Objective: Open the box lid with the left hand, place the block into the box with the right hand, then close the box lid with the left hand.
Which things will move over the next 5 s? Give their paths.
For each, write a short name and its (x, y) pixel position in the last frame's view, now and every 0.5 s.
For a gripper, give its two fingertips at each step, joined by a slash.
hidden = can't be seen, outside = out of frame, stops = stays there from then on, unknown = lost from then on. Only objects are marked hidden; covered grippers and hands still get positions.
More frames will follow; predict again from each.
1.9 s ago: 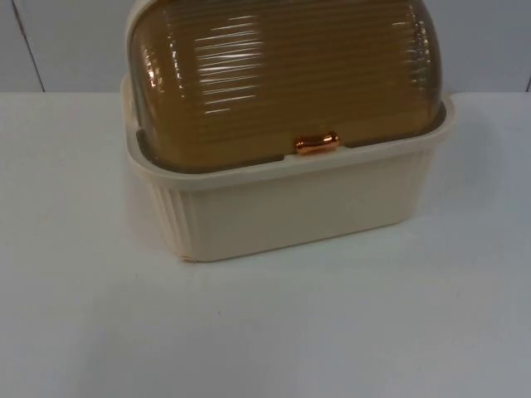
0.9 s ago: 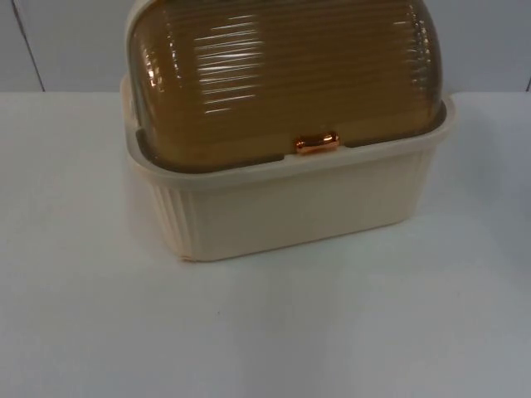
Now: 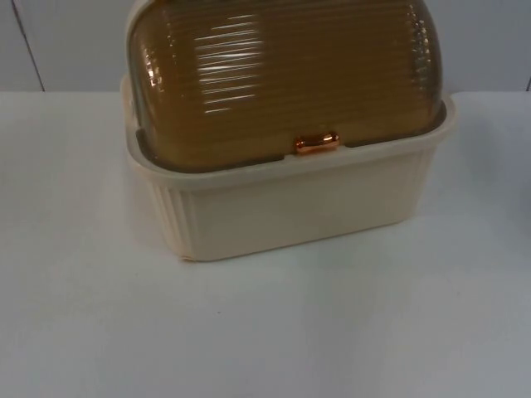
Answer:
amber translucent box lid: (285, 75) (285, 75) (285, 75) (285, 75) (285, 75) (285, 75) (284, 70) (284, 65) (284, 60) (284, 57) (280, 33)
left gripper: outside (319, 70)/(309, 0) (324, 173)/(314, 60) (319, 224)/(311, 104) (319, 203)/(312, 124) (321, 169)/(316, 138) (319, 152)/(314, 131) (316, 140)/(311, 120) (313, 127)/(308, 108) (313, 124)/(308, 104) (307, 58)/(301, 40)

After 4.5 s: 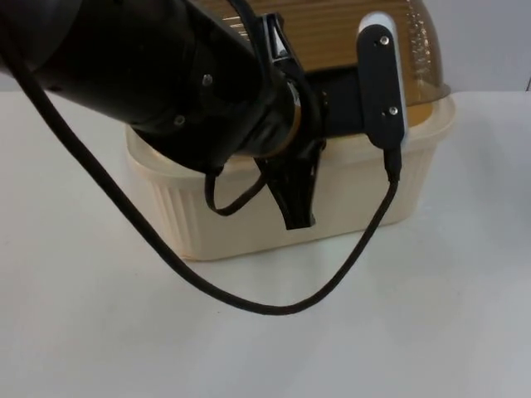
amber translucent box lid: (284, 57) (280, 33) (278, 19) stops
left gripper: (313, 124)/(308, 104) (307, 58)/(301, 40) (286, 10)/(280, 0) (271, 6)/(263, 0) (259, 6)/(245, 0) (240, 6)/(219, 0) outside outside outside outside outside

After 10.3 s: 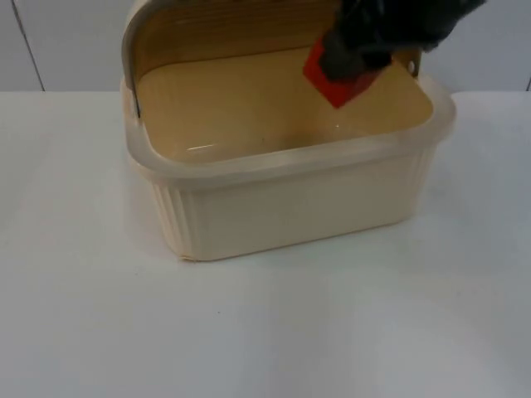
red block: (344, 66) (316, 97) (287, 127) (259, 158) stops
right gripper: (329, 66)/(334, 78) (324, 69)/(325, 92) (319, 72)/(317, 107) (314, 75)/(309, 121) outside outside outside outside outside outside outside

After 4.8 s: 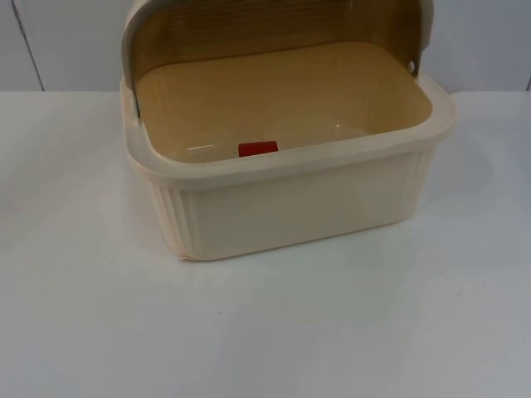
amber translucent box lid: (278, 23) (278, 23) (278, 23) (278, 23) (278, 22) (278, 20) (278, 18) (280, 26) (282, 49) (285, 75) (285, 75)
left gripper: outside outside outside outside outside (271, 4)/(257, 0) (281, 8)/(263, 0) (294, 26)/(272, 0) (305, 78)/(282, 17) (322, 111)/(289, 25) (340, 68)/(290, 0)

